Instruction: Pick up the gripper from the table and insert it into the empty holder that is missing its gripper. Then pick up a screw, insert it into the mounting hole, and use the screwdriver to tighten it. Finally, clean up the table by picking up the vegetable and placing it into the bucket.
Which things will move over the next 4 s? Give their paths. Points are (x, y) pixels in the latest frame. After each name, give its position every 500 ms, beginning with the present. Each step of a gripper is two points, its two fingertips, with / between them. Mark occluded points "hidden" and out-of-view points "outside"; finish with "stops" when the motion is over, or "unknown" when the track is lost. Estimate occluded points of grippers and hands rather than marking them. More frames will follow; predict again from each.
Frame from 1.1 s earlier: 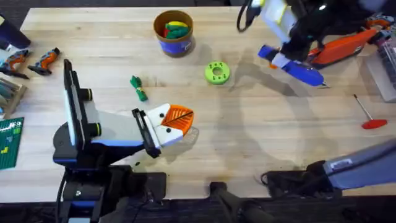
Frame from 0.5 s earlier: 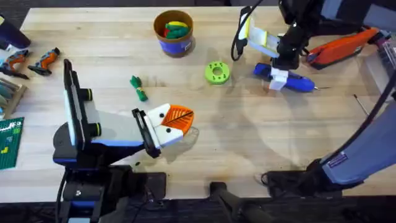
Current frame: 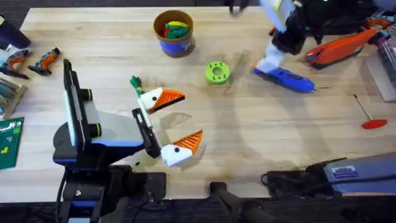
green toy vegetable: (139, 88) (139, 88) (139, 88) (139, 88) (139, 88) (140, 83) (146, 56) (152, 29) (157, 7)
left gripper: (184, 97)/(202, 130) (178, 90)/(199, 119) (139, 76)/(174, 90) (123, 73)/(161, 78) (114, 83)/(146, 75) (114, 85)/(142, 72) (129, 56)/(150, 48) (144, 27)/(157, 24) (155, 4)/(163, 4)
right gripper: (254, 67)/(270, 35) (240, 56)/(270, 50) (257, 59)/(288, 56) (272, 61)/(299, 59) (284, 68)/(307, 54) stops

